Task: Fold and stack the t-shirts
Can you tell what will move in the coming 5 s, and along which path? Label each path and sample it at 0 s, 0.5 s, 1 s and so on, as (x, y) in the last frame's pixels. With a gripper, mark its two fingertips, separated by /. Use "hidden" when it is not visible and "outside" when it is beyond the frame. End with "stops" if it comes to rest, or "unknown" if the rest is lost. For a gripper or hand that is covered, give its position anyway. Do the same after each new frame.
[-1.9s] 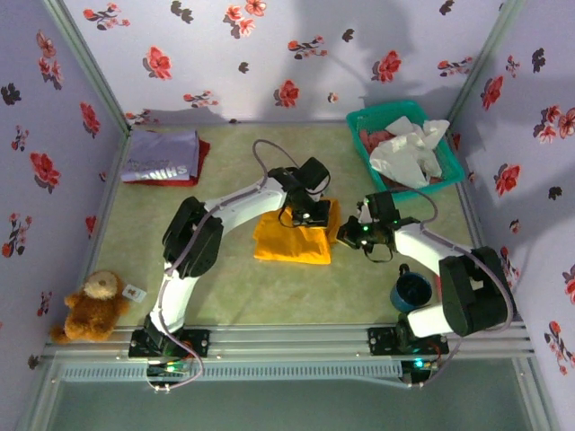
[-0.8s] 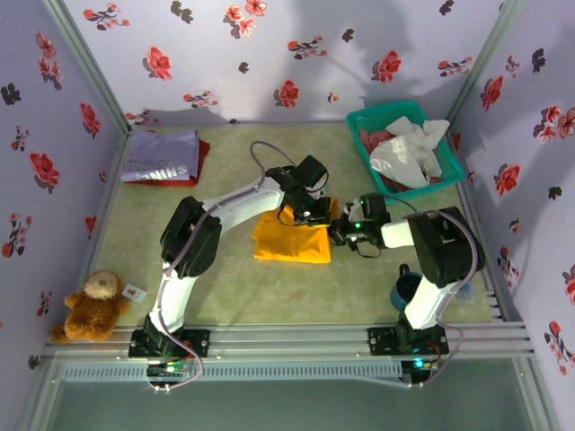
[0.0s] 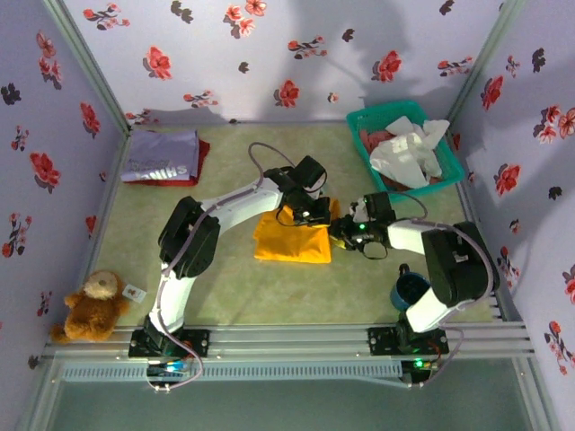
robot's left gripper: (327, 224)/(327, 224) (326, 225)/(327, 225) (326, 226)/(327, 226) (326, 225)/(327, 225) (326, 225)/(326, 225) (326, 225)/(327, 225) (324, 226)/(324, 226) (330, 237)/(334, 237) (317, 229)/(330, 226) (263, 221)/(277, 217) (255, 228)/(273, 225)
robot's right gripper: (325, 233)/(331, 239) (334, 234)/(338, 238) (332, 228)/(332, 228) (324, 224)/(324, 224) (316, 224)/(316, 224) (317, 222)/(319, 226) (327, 229)/(332, 235) (342, 231)/(350, 240) (351, 220)/(356, 224) (329, 227)/(329, 227) (334, 227)/(335, 227)

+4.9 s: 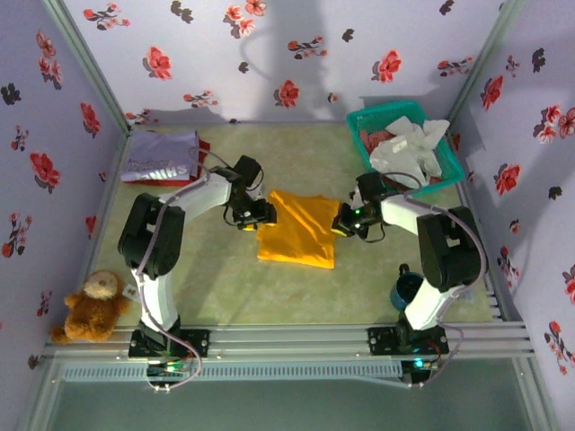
yellow folded t-shirt: (298, 230) (298, 230) (299, 230) (309, 232) (267, 207) (239, 180) (211, 159) (195, 150) (185, 141) (169, 136) (160, 147)
robot's left gripper: (257, 227)/(272, 224) (259, 227)/(276, 224) (267, 230)/(284, 230) (286, 234)/(286, 234) (247, 197)/(248, 198) (210, 166)/(211, 166) (192, 140)/(194, 140) (184, 135)/(185, 135) (171, 127)/(172, 127) (158, 123)/(159, 123) (147, 139)/(149, 138)
robot's right gripper: (333, 229)/(334, 230) (328, 231)/(328, 231) (330, 238)/(331, 239) (331, 226)/(337, 229) (352, 206)/(366, 214) (358, 219)/(373, 227) (359, 225)/(375, 233) (360, 226)/(376, 233) (360, 228)/(376, 236) (360, 224)/(376, 232) (359, 222)/(376, 230)

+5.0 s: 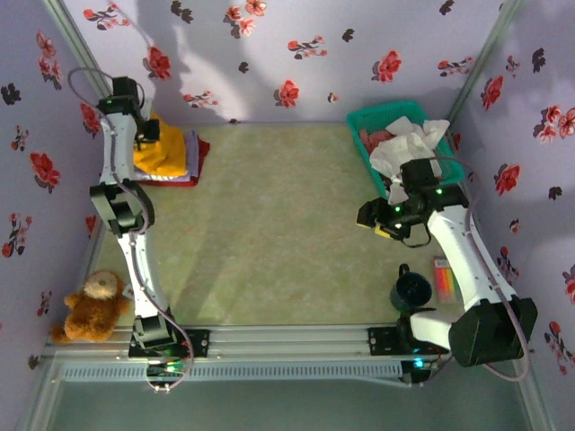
yellow folded t-shirt: (160, 147) (157, 147) (169, 140) (180, 133) (174, 144) (169, 150) (162, 151) (158, 152) stops
robot's left gripper: (148, 140)/(149, 139) (144, 136)/(145, 136) (158, 121)/(159, 121) (173, 114)/(175, 114) (159, 131)/(160, 131) (151, 137)/(152, 137) (132, 141)/(146, 138) (96, 150)/(129, 140) (122, 137)/(148, 119) (139, 137)/(156, 118) (136, 142)/(157, 123)
robot's right gripper: (359, 222)/(376, 230) (358, 223)/(374, 231) (358, 230)/(374, 238) (358, 230)/(373, 238) (358, 230)/(373, 238) (358, 230)/(374, 238) (357, 227)/(373, 235) (355, 217)/(383, 229) (381, 206)/(414, 215) (380, 216)/(412, 224) (387, 214)/(421, 223)

